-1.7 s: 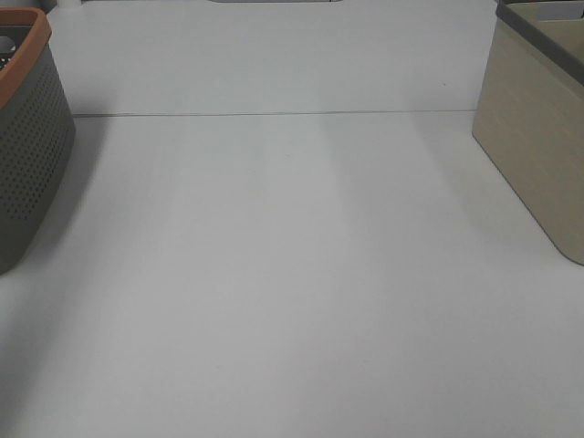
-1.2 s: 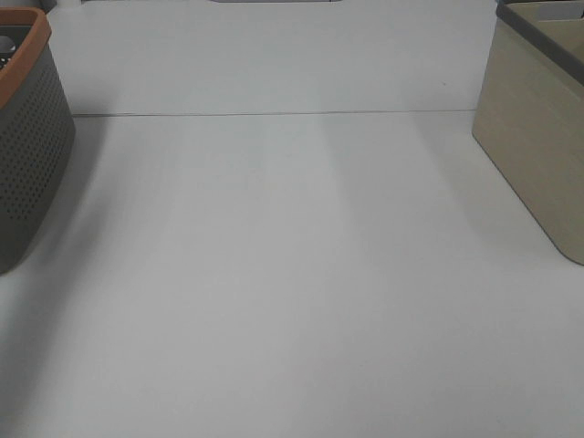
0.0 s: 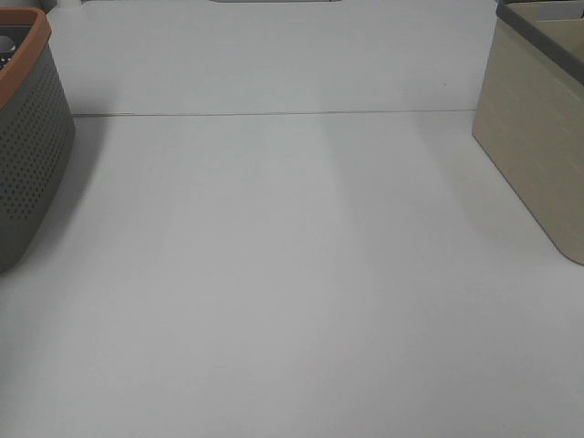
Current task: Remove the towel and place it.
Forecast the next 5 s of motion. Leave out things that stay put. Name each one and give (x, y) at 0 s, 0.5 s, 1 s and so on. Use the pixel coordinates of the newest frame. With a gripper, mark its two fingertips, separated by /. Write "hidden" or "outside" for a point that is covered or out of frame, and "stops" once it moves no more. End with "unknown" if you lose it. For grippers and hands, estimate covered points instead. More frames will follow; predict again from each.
dark grey towel: hidden hidden hidden hidden hidden hidden hidden (38, 39) (151, 45) (190, 74) (229, 104)

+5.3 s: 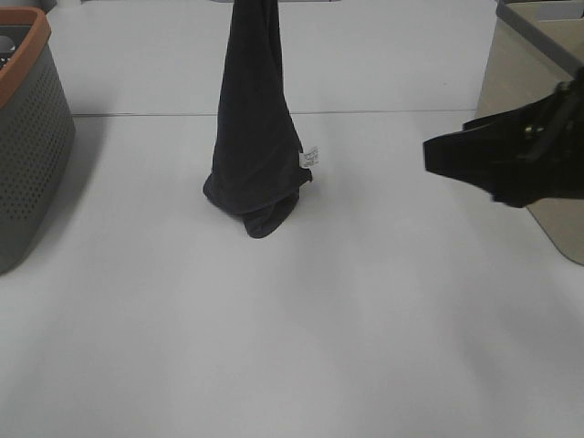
dark grey towel: (255, 123) (255, 123) (255, 123) (253, 123) (253, 123) (252, 123) (250, 123) (247, 123) (244, 120) (247, 118) (265, 106)
right gripper: (426, 168)/(425, 144) (356, 193)/(365, 165) (287, 217)/(305, 186) (276, 201)/(299, 172) (273, 192)/(297, 163) (281, 191)/(297, 162) (286, 190)/(293, 162) (281, 191)/(289, 165) (265, 196)/(277, 178) (273, 186)/(278, 175) (322, 140)/(319, 132)

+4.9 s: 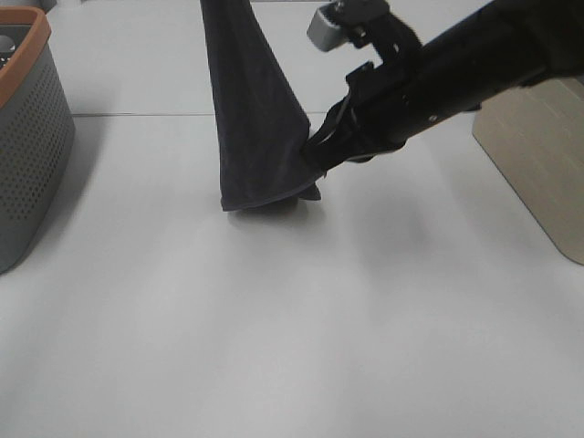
dark grey towel: (258, 108) (311, 93) (339, 96) (294, 84) (303, 62) (314, 83) (281, 170) (278, 187) (274, 199) (272, 216) (267, 219)
left gripper: outside outside outside outside outside (201, 61)/(199, 68) (146, 153)/(143, 161) (139, 217)/(136, 224) (139, 227)/(130, 240) (170, 177)/(123, 228) (177, 142)/(120, 195)
right gripper: (307, 158)/(304, 150) (415, 35)/(409, 27) outside outside outside (415, 94)/(412, 87) (389, 230)/(391, 221) (388, 252)/(390, 244) (377, 267)/(377, 256) (395, 291)/(375, 259) (405, 243)/(380, 204)

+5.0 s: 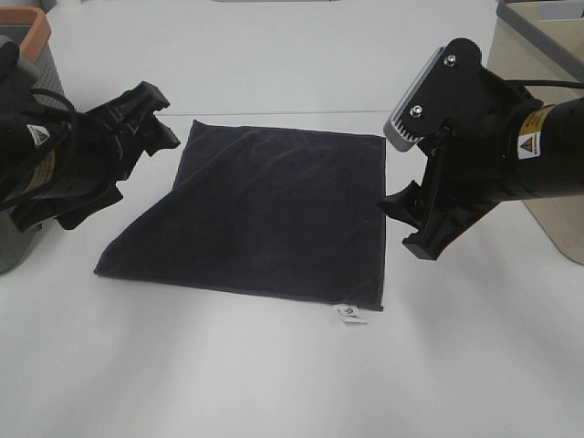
left gripper: (177, 142)/(120, 195) (179, 26)/(119, 65) outside outside outside outside outside outside outside outside outside
right gripper: (405, 243)/(380, 204) (389, 175)/(365, 140) outside outside outside outside outside outside outside outside outside

